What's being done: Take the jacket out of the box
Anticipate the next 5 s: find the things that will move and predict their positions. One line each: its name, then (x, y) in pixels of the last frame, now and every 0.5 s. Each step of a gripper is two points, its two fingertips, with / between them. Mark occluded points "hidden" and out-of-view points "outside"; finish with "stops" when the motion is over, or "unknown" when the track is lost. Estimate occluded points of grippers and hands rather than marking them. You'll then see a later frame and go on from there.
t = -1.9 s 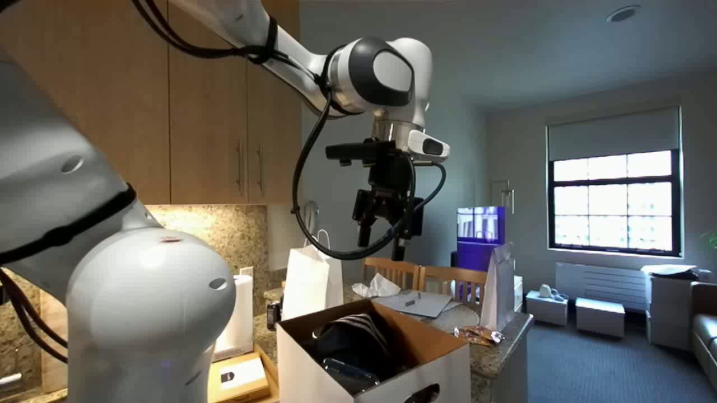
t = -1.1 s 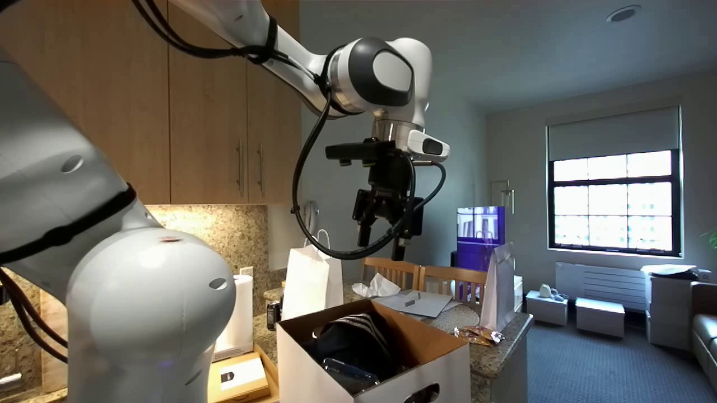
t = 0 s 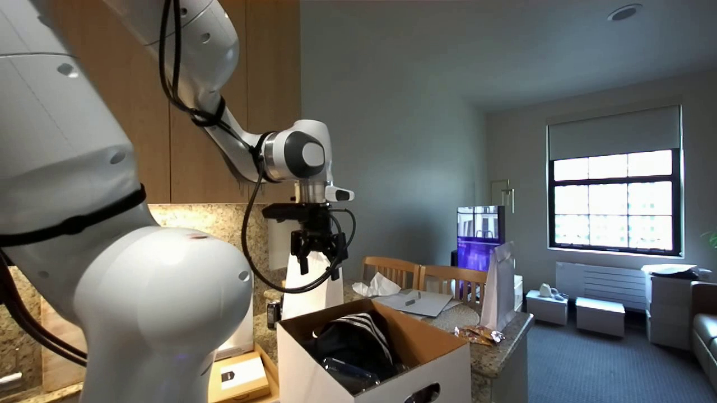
gripper: (335, 279)/(307, 275) (328, 288)/(301, 284) (335, 294)/(308, 289) (322, 316)/(295, 309) (326, 318)/(300, 310) (324, 330)/(304, 320) (330, 331)/(314, 322) (345, 335)/(333, 322) (337, 357)/(326, 341) (331, 367)/(322, 353) (316, 356)/(313, 348)

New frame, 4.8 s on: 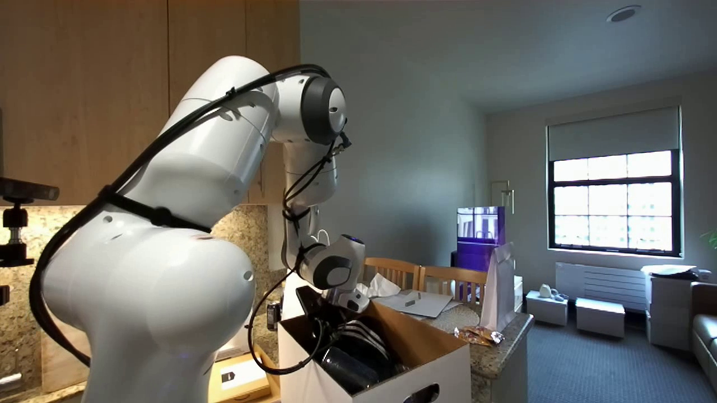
gripper: (322, 363)/(317, 351) (311, 346)/(310, 345) (310, 335)/(310, 333) (315, 318)/(314, 316) (336, 306)/(332, 298) (335, 325)/(328, 309) (363, 323)/(357, 306) (340, 335)/(333, 320) (344, 335)/(337, 319) (365, 329)/(360, 309) (364, 334)/(361, 310)

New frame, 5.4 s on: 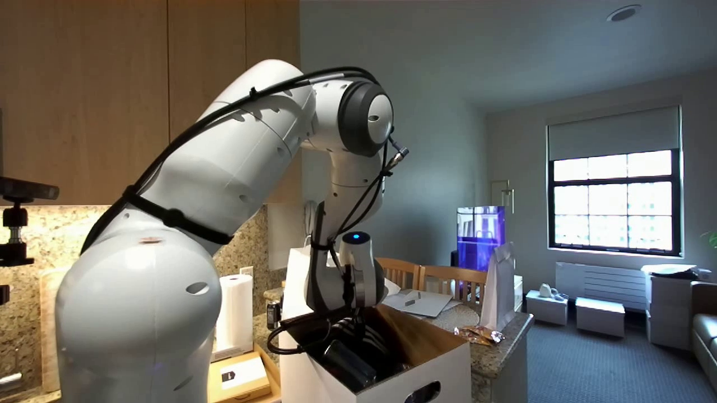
gripper: (358, 339)/(354, 315) (366, 347)/(363, 329) (349, 350)/(348, 344) (340, 341)/(340, 339) (327, 325)/(327, 323) (338, 319)/(336, 311) (342, 340)/(337, 321) (350, 360)/(351, 335) (340, 368)/(341, 350) (343, 365)/(344, 359) (343, 356)/(344, 353)

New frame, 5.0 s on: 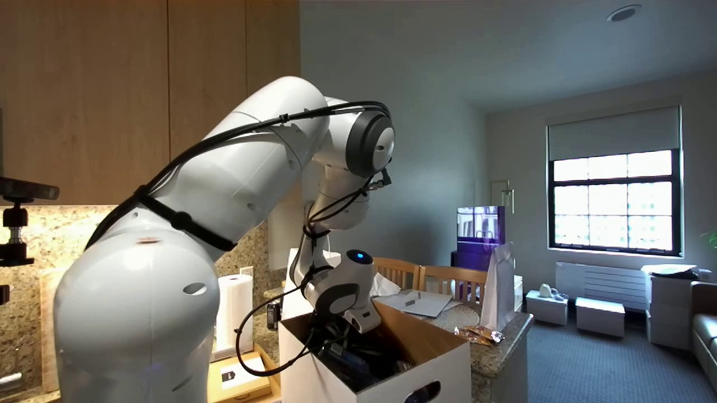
black jacket with white stripes: (353, 358) (354, 354) (360, 337) (357, 330) (354, 323) (351, 317) (352, 318) (351, 324) (360, 321) (391, 315) (416, 310)
gripper: (343, 356)/(344, 353) (346, 340)/(347, 336) (353, 307)/(353, 304) (336, 281)/(336, 277) (315, 269)/(314, 266) (339, 255)/(338, 253) (352, 265)/(352, 263) (339, 285)/(339, 282) (359, 273)/(358, 271) (411, 262)/(409, 260) (451, 253)/(449, 252)

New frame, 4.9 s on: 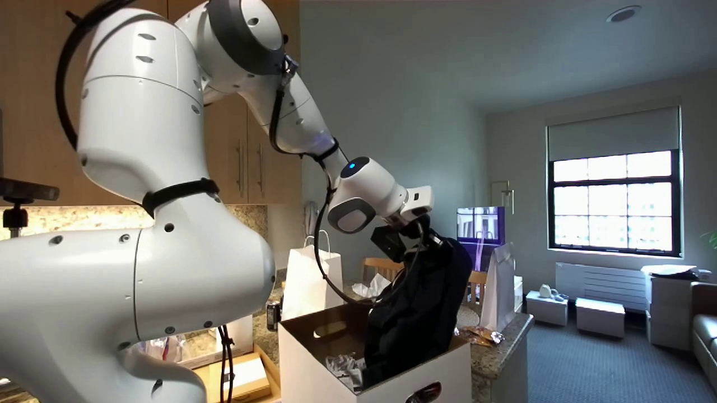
black jacket with white stripes: (417, 310) (414, 311) (404, 307) (388, 287) (395, 281) (383, 296) (372, 311) (372, 298) (366, 283) (338, 281) (324, 267)
gripper: (448, 254)/(446, 252) (443, 257)/(440, 256) (419, 243)/(417, 243) (391, 200)/(389, 200) (401, 192)/(398, 191) (374, 250)/(371, 250) (355, 247)/(352, 247) (363, 230)/(361, 230) (350, 197)/(347, 197) (318, 186)/(315, 186) (310, 179)/(308, 179)

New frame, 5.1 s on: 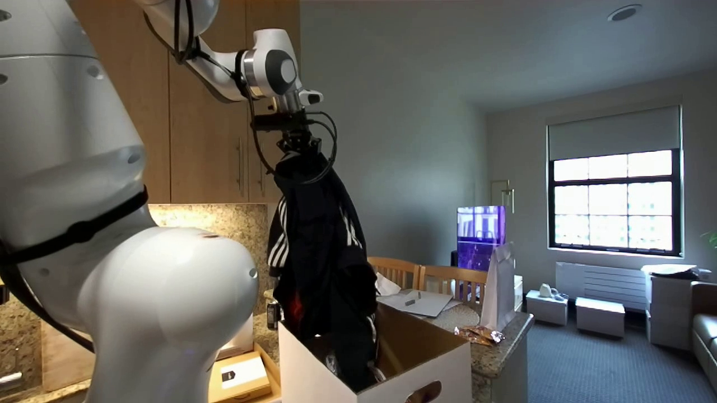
black jacket with white stripes: (323, 264) (292, 220) (275, 208) (269, 236) (255, 286) (246, 322) (245, 340) (246, 351) (248, 358) stops
gripper: (308, 172)/(305, 172) (282, 118)/(279, 117) (264, 97)/(261, 96) (261, 138)/(258, 137) (237, 197)/(234, 195) (229, 235)/(227, 233) (218, 271)/(216, 269) (220, 303)/(218, 301) (221, 321)/(216, 318) (222, 318)/(208, 306) (230, 300)/(211, 284)

